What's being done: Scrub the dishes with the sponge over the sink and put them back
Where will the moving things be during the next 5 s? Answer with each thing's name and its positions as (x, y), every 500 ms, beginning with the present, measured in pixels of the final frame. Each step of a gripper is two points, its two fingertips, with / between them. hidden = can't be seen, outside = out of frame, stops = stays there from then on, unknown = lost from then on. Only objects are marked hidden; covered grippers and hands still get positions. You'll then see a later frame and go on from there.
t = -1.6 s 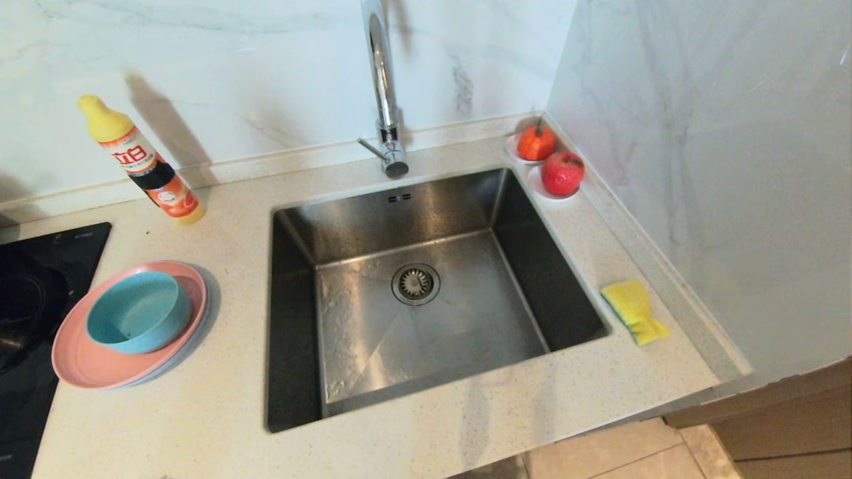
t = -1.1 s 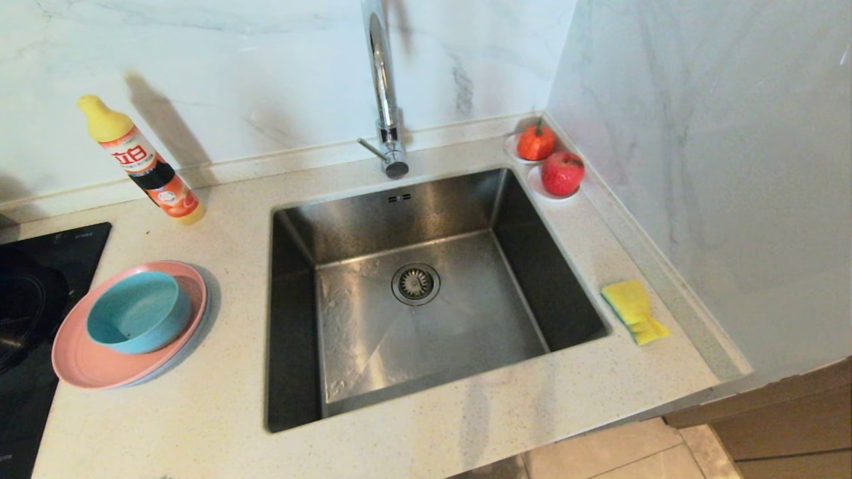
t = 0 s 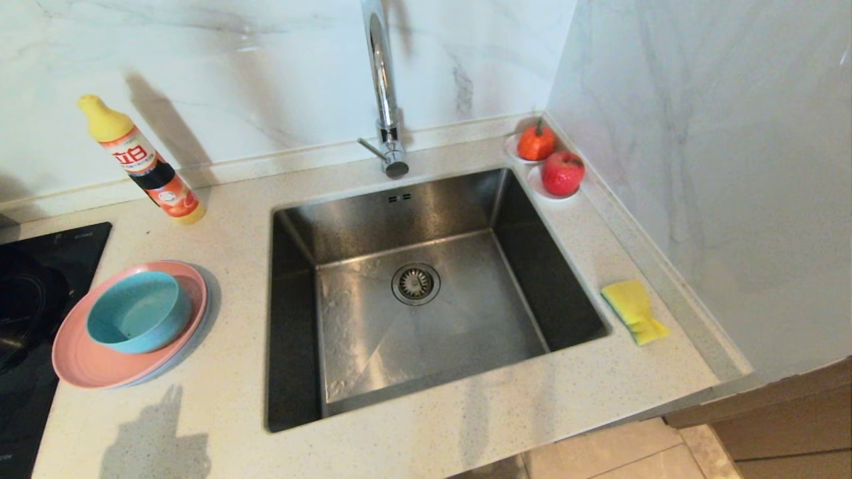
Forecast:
robot's left gripper: outside outside (114, 189)/(115, 189) (129, 206)/(164, 196) (114, 214)/(171, 192) (121, 216)/(181, 189) (135, 207)/(194, 180) (146, 199)/(203, 173) (154, 186)/(209, 163) (159, 186)/(212, 164) (171, 178)/(198, 167)

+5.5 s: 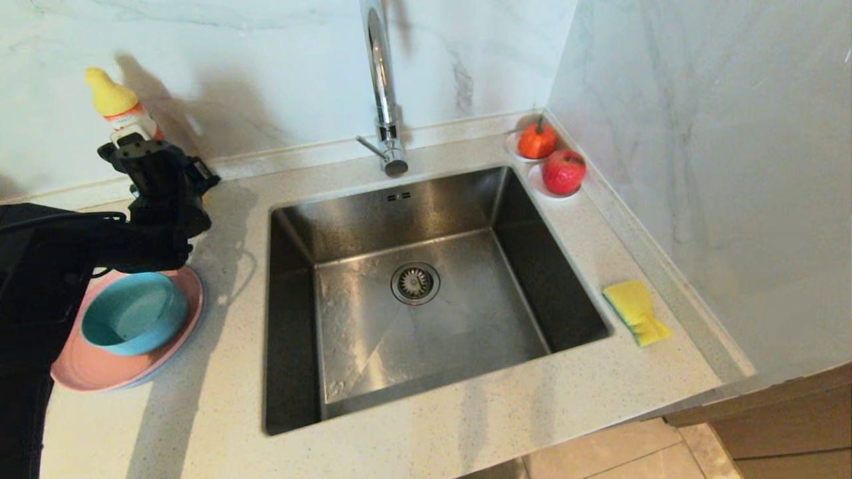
yellow dish soap bottle: (148, 141) (100, 82) (85, 31) hidden hidden (406, 20) (509, 66) (603, 114) (636, 187) (631, 240) (625, 268)
robot's left gripper: (160, 171)/(188, 160) (122, 129)/(154, 116) (98, 70)/(140, 55) outside outside outside (483, 59)/(554, 65) (554, 171)/(611, 192) (555, 231)/(596, 258) (548, 259)/(579, 290) (544, 270)/(573, 303)

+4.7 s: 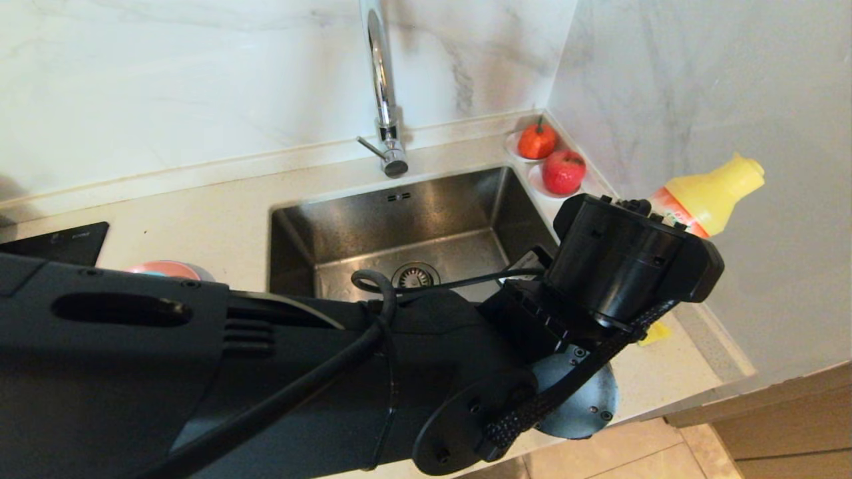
yellow dish soap bottle: (628, 254) (622, 280) (618, 302) (614, 323) (610, 345) (601, 360) (595, 369) (592, 365) (584, 360) (579, 354) (576, 348)
robot's left gripper: (547, 262)/(578, 294) (542, 281)/(569, 314) (530, 319)/(554, 354) (536, 323)/(555, 359) (538, 328)/(551, 366) (532, 342)/(541, 380) (511, 348)/(516, 386) (521, 338)/(527, 375) (515, 340)/(519, 375) (514, 335)/(519, 369) (519, 331)/(525, 363)

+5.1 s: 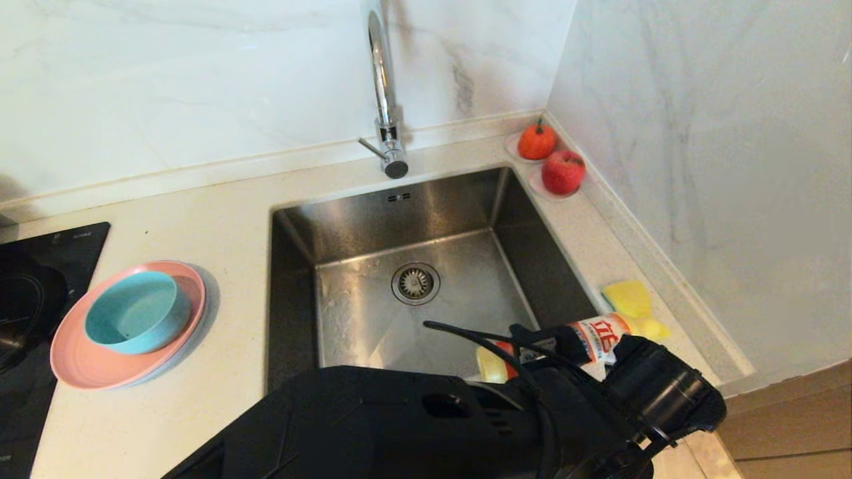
yellow dish soap bottle: (575, 346) (576, 344) (578, 343) (579, 343) (576, 342) (575, 341) (574, 327) (595, 292) (588, 195) (573, 82) (513, 20)
robot's left gripper: (517, 329)/(522, 360) (518, 331)/(523, 362) (527, 326)/(531, 356) (526, 326)/(529, 357) (523, 325)/(525, 355) (523, 322)/(527, 352) (520, 320)/(531, 348) (536, 303)/(558, 330) (551, 252)/(587, 276) (530, 137)/(583, 152) outside

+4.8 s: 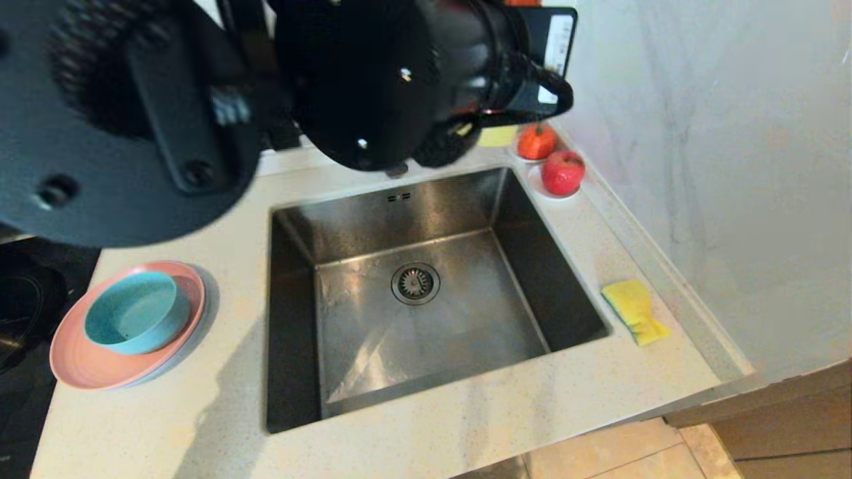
yellow dish soap bottle: (513, 20) hidden hidden hidden hidden hidden hidden (37, 202) (49, 211) (62, 219) (64, 213)
robot's left gripper: (481, 50)/(541, 54) outside outside outside outside outside/(10, 113) outside/(33, 148) (30, 210)/(69, 190) (52, 235)/(88, 216) (65, 239)/(99, 221) (63, 232)/(96, 213)

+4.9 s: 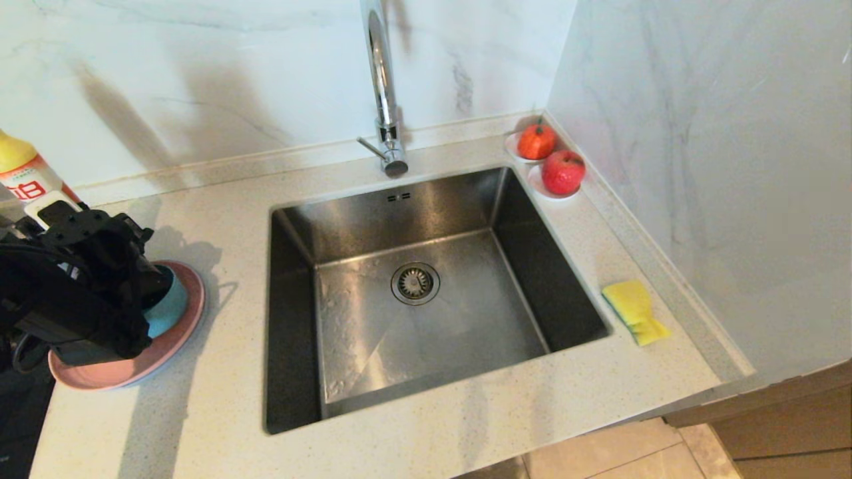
yellow dish soap bottle: (65, 216) (57, 193) (91, 168) (119, 173) (123, 167) (123, 157) (132, 154) (155, 159) (161, 158) (149, 148) (171, 142)
robot's left gripper: (65, 234)/(98, 216) (53, 213)/(87, 194) (90, 187)/(123, 172) (120, 197)/(150, 182) (125, 198)/(154, 184) (112, 183)/(143, 167) (144, 179)/(173, 164) (171, 187)/(199, 173) (166, 184)/(194, 169) (150, 182)/(180, 167) (181, 167)/(209, 151)

